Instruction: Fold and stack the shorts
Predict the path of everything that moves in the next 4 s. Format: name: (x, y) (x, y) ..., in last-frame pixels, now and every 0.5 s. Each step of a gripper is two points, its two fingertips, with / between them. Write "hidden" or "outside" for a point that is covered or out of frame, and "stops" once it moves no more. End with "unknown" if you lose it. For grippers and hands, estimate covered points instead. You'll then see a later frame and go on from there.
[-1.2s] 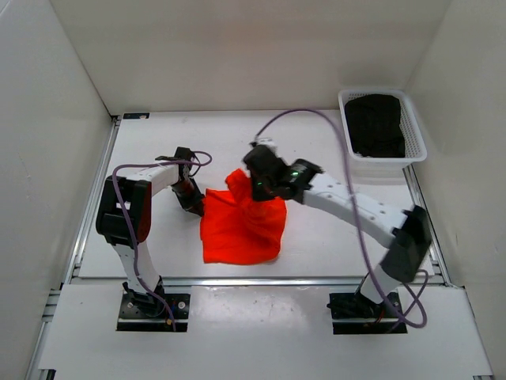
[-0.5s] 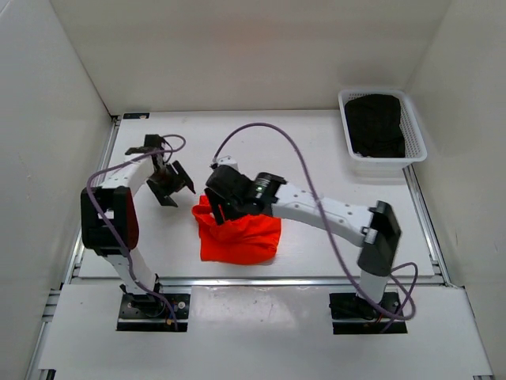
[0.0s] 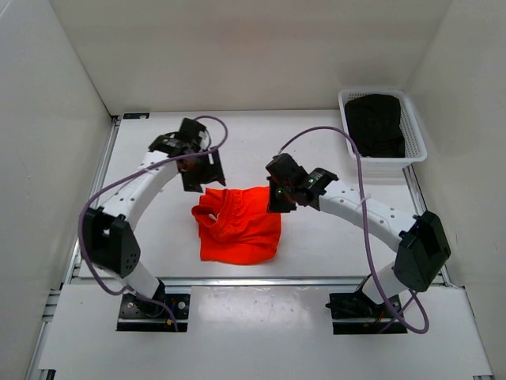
orange shorts: (239, 226) (239, 226) (236, 226) (235, 226) (239, 226) (242, 219) (243, 197) stops
robot's left gripper: (203, 190)/(224, 184) (227, 205)/(228, 205) (193, 220)/(217, 211) (193, 235)/(217, 224) (200, 240)/(223, 229) (207, 226)/(220, 220) (204, 190)/(224, 180) (210, 168)/(210, 168) (219, 187)/(219, 187)
robot's right gripper: (268, 210)/(269, 210) (288, 210)/(289, 210) (291, 209)/(295, 209) (289, 209)/(297, 211) (289, 209)/(298, 211) (287, 210)/(299, 212) (297, 199)/(309, 201) (298, 199)/(310, 202) (296, 199)/(313, 202)

